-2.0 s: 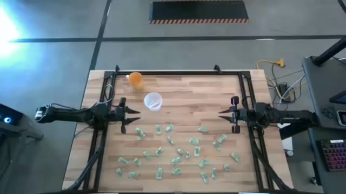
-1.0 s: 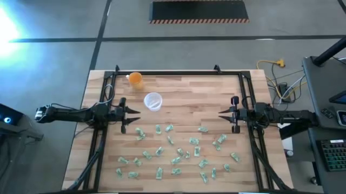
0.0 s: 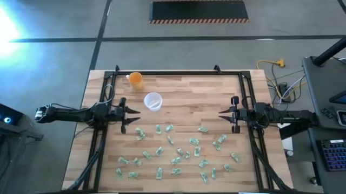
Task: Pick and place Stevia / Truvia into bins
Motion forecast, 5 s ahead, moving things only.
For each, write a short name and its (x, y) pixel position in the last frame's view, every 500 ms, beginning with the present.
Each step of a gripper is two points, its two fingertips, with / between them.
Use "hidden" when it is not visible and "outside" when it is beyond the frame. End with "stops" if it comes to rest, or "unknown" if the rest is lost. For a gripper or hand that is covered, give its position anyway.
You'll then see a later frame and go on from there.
robot's left gripper: (140, 114)/(141, 118) (140, 114)/(141, 118) (140, 114)/(141, 118) (140, 111)/(140, 115) (140, 110)/(140, 114) (141, 111)/(141, 115) (143, 120)/(142, 124) (148, 123)/(147, 127) (137, 124)/(138, 128) (138, 127)/(138, 130) (137, 128)/(137, 132)
robot's right gripper: (218, 116)/(218, 114) (218, 116)/(218, 114) (218, 116)/(218, 113) (219, 115)/(219, 112) (222, 112)/(222, 110) (217, 117)/(217, 115) (214, 125)/(214, 123) (209, 126)/(209, 123) (205, 125)/(205, 123) stops

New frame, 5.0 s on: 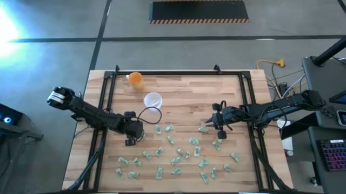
green sweetener packet: (203, 129) (203, 129) (203, 129) (203, 129) (203, 129) (203, 129) (202, 130) (197, 126) (186, 116) (174, 109) (162, 103)
robot's left gripper: (137, 128)/(137, 132) (136, 130)/(136, 130) (142, 117)/(142, 117) (149, 101)/(149, 101) (149, 99)/(149, 100) (149, 97)/(150, 101) (147, 103)/(148, 108) (146, 106)/(147, 112) (145, 108)/(146, 113) (138, 116)/(139, 121) (137, 119)/(138, 124)
robot's right gripper: (205, 126)/(205, 124) (206, 126)/(205, 124) (205, 126)/(205, 124) (205, 126)/(205, 124) (205, 126)/(205, 124) (207, 128)/(207, 126) (203, 130)/(202, 129) (201, 130)/(201, 130) (186, 119)/(186, 119) (172, 106)/(172, 106) (157, 99)/(157, 99)

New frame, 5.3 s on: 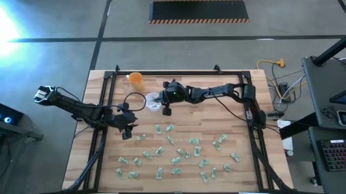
green sweetener packet: (141, 137) (141, 137) (142, 140) (142, 141) (142, 141) hidden hidden hidden hidden (153, 104) (153, 104)
robot's left gripper: (137, 119)/(138, 124) (139, 123)/(140, 128) (140, 133)/(140, 138) (143, 135)/(142, 139) (143, 138)/(143, 143) (142, 140)/(142, 140) (147, 113)/(147, 113) (149, 100)/(149, 100) (150, 97)/(151, 101) (152, 103)/(154, 110) (149, 117)/(149, 124)
robot's right gripper: (155, 101)/(155, 100) (164, 107)/(163, 103) (180, 120)/(179, 116) (188, 121)/(188, 119) (192, 123)/(191, 121) (191, 124)/(191, 122) (192, 125)/(191, 123) (192, 125)/(192, 123) (199, 136)/(198, 134) (198, 143)/(197, 141) (196, 141)/(195, 137)

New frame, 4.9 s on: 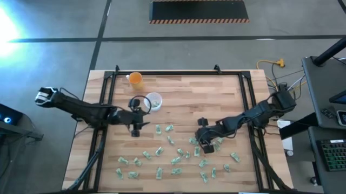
green sweetener packet: (194, 141) (194, 143) (191, 138) (174, 119) (160, 103) (154, 101) stops
robot's left gripper: (149, 114)/(150, 122) (147, 125)/(147, 133) (147, 129)/(146, 136) (143, 132)/(142, 140) (142, 133)/(141, 140) (141, 133)/(140, 140) (147, 131)/(146, 138) (157, 127)/(156, 134) (158, 127)/(157, 133) (158, 127)/(157, 133) (158, 128)/(157, 130)
robot's right gripper: (196, 140)/(196, 137) (196, 143)/(195, 139) (194, 139)/(194, 139) (175, 115)/(175, 115) (158, 103)/(158, 103) (158, 100)/(158, 99) (164, 108)/(163, 103) (181, 125)/(180, 121) (190, 133)/(188, 129) (193, 133)/(192, 129) (194, 133)/(193, 129)

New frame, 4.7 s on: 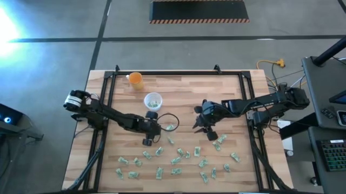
green sweetener packet: (169, 128) (169, 128) (169, 128) (169, 128) (169, 128) (169, 128) (170, 129) (165, 119) (157, 102) stops
robot's left gripper: (158, 127)/(158, 132) (157, 128)/(157, 129) (156, 114)/(156, 114) (153, 100)/(153, 100) (152, 98)/(153, 103) (146, 115)/(146, 122) (145, 119)/(145, 126) (142, 118)/(142, 125) (141, 118)/(142, 125) (142, 118)/(142, 125) (146, 128)/(145, 134)
robot's right gripper: (194, 132)/(193, 129) (194, 133)/(192, 129) (193, 132)/(191, 130) (187, 133)/(186, 130) (175, 133)/(173, 129) (169, 130)/(167, 126) (170, 129)/(170, 128) (161, 114)/(161, 114) (157, 99)/(157, 99) (156, 98)/(156, 95) (169, 115)/(168, 111)

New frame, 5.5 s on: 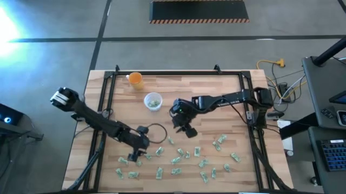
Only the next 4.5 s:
green sweetener packet: (147, 155) (147, 155) hidden hidden (146, 100) (150, 98) (154, 96) hidden (153, 101) (154, 102)
robot's left gripper: (149, 146)/(147, 153) (149, 151)/(147, 157) (147, 151)/(147, 152) (149, 124)/(149, 124) (144, 99)/(144, 99) (150, 93)/(150, 93) (152, 93)/(152, 94) (153, 94)/(153, 98) (151, 96)/(152, 100) (151, 98)/(152, 103)
robot's right gripper: (177, 133)/(175, 129) (178, 134)/(176, 130) (178, 134)/(177, 131) (173, 131)/(173, 128) (171, 136)/(171, 134) (172, 143)/(172, 141) (171, 142)/(171, 136) (172, 143)/(172, 136) (173, 145)/(173, 138) (174, 148)/(174, 141)

